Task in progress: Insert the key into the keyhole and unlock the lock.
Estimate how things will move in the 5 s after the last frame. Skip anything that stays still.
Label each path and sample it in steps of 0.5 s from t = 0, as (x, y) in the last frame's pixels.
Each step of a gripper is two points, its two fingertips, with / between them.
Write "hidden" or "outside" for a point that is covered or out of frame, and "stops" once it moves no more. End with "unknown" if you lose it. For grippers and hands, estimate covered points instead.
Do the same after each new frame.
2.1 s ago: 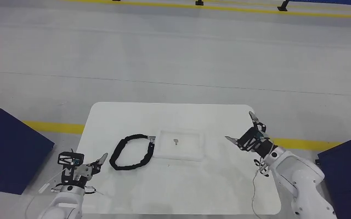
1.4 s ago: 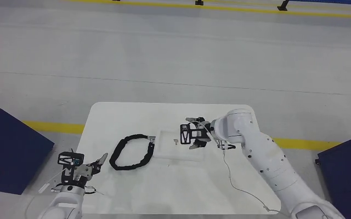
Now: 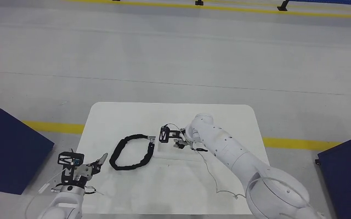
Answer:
small silver key: (176, 141) (176, 141) (177, 139) (177, 141) (180, 142) hidden hidden hidden (198, 159) (209, 170) (213, 173)
translucent white tray: (179, 145) (179, 145) (179, 142) (180, 144) (182, 144) (183, 143) (185, 144) stops
robot's right gripper: (174, 149)/(176, 136) (174, 147)/(175, 139) (174, 140)/(174, 140) (175, 144)/(175, 143) (178, 143)/(178, 143) (178, 142)/(178, 142) (183, 144)/(183, 143) (187, 149)/(187, 148) (194, 155)/(194, 154) (214, 171)/(214, 171) (217, 171)/(217, 171)

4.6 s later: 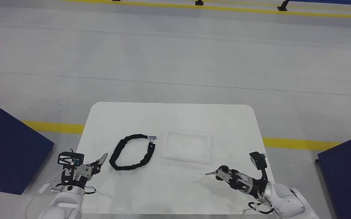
black sleeved chain lock: (133, 152) (133, 152) (133, 152) (133, 152) (133, 152) (133, 154) (132, 156) (132, 155) (133, 153) (134, 142) (135, 131)
robot's left gripper: (73, 149)/(109, 154) (82, 142)/(115, 154) (121, 113)/(138, 137) (134, 126)/(143, 149) (133, 128)/(143, 149) (135, 137)/(140, 150) (135, 139)/(139, 147) (136, 144)/(137, 145) (138, 137)/(138, 138) (138, 123)/(138, 124) (138, 110)/(139, 111)

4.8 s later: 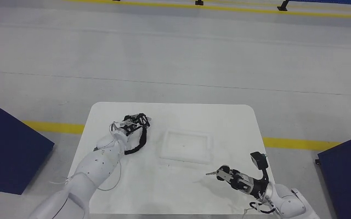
black sleeved chain lock: (133, 136) (138, 125) (132, 139) (136, 145) (137, 148) (139, 150) (146, 158) (145, 160) (144, 159) (142, 158) (140, 156)
robot's left gripper: (137, 114)/(138, 115) (140, 109)/(141, 110) (136, 121)/(137, 122) (142, 134)/(143, 134) (142, 134)/(142, 135) (143, 142)/(144, 142) (145, 153)/(146, 154) (145, 154)/(146, 155) (142, 152)/(143, 153) (135, 143)/(137, 144) (133, 142)/(134, 142)

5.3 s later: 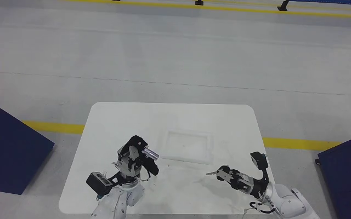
small silver key: (213, 173) (209, 170) (190, 164) (187, 165) (185, 161) (179, 160) (176, 159) (174, 159) (174, 159) (173, 159) (176, 157)
black sleeved chain lock: (139, 155) (140, 157) (140, 157) (140, 156) (143, 155) (145, 155) (146, 155) stops
robot's left gripper: (131, 141)/(132, 142) (133, 143)/(134, 143) (133, 143)/(134, 143) (133, 142)/(134, 143) (136, 140)/(137, 141) (137, 140)/(138, 141) (139, 141)/(140, 141) stops
robot's right gripper: (217, 171)/(217, 171) (213, 168)/(213, 168) (195, 163)/(195, 163) (192, 164)/(192, 164) (189, 161)/(189, 161) (187, 161)/(186, 161) (182, 158)/(182, 158) stops

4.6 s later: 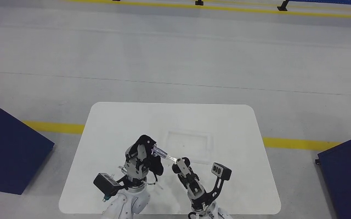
robot's left gripper: (139, 141)/(140, 142) (141, 142)/(142, 142) (143, 142)/(144, 143) (143, 143)/(144, 143) (144, 143)/(145, 144) (145, 144)/(146, 145) (141, 140)/(142, 141) (138, 140)/(139, 140) (138, 141)/(139, 141) (143, 142)/(144, 143) (147, 145)/(148, 145)
robot's right gripper: (179, 159)/(179, 158) (182, 156)/(181, 156) (180, 155)/(179, 155) (175, 157)/(175, 157) (176, 157)/(176, 157) (175, 156)/(174, 156) (179, 162)/(169, 155) (185, 159)/(179, 154) (181, 154)/(181, 153) (175, 153)/(175, 152) (173, 154)/(173, 154)

